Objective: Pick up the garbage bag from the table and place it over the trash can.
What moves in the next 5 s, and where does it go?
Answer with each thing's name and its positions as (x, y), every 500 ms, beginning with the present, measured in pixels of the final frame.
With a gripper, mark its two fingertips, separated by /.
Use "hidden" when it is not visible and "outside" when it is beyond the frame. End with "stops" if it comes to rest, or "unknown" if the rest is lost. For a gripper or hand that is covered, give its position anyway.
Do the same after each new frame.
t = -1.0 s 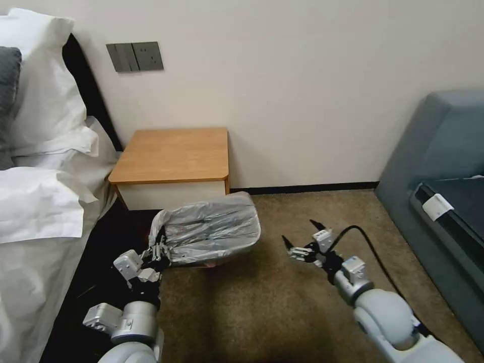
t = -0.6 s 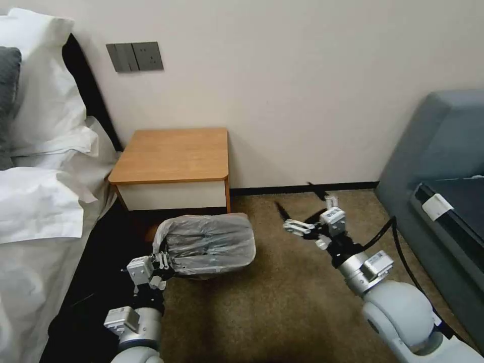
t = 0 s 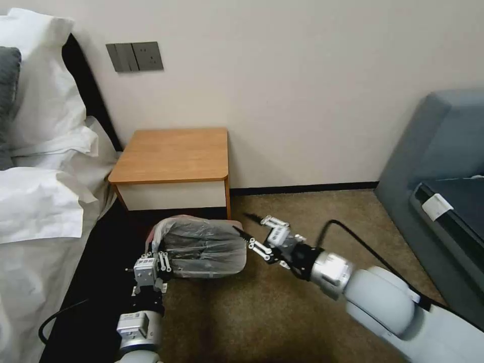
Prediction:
trash can: (198, 249) (201, 249) (202, 249) (207, 253) (212, 256) (213, 257) (222, 265) (234, 277) (235, 283) stops
gray garbage bag: (198, 247) (201, 247) (202, 247) (207, 252) (212, 254) (213, 256) (223, 261) (236, 270) (237, 276) stops
robot's left gripper: (158, 234)/(162, 233) (163, 234)/(167, 233) (166, 233)/(170, 233) (174, 235)/(179, 235) (183, 236)/(187, 237) (168, 240)/(172, 240) (178, 251)/(181, 250) (194, 262)/(197, 261) (191, 268)/(200, 265) (179, 273)/(205, 264) (166, 262)/(198, 254)
robot's right gripper: (242, 218)/(234, 230) (217, 238)/(217, 238) (206, 246)/(206, 246) (199, 249)/(199, 249) (199, 249)/(199, 250) (207, 249)/(207, 249) (249, 205)/(243, 209) (293, 190)/(270, 197) (297, 194)/(266, 203) (293, 197)/(262, 206) (285, 203)/(255, 213)

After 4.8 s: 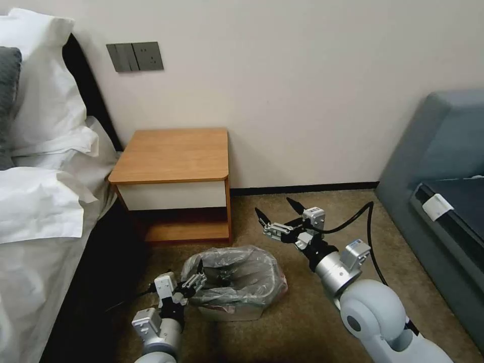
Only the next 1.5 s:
robot's left gripper: (171, 270)/(201, 260) (158, 240)/(192, 236) (156, 248)/(190, 245) (157, 248)/(190, 245)
robot's right gripper: (287, 200)/(257, 210) (300, 219)/(267, 227) (304, 234)/(271, 241) (304, 233)/(271, 241)

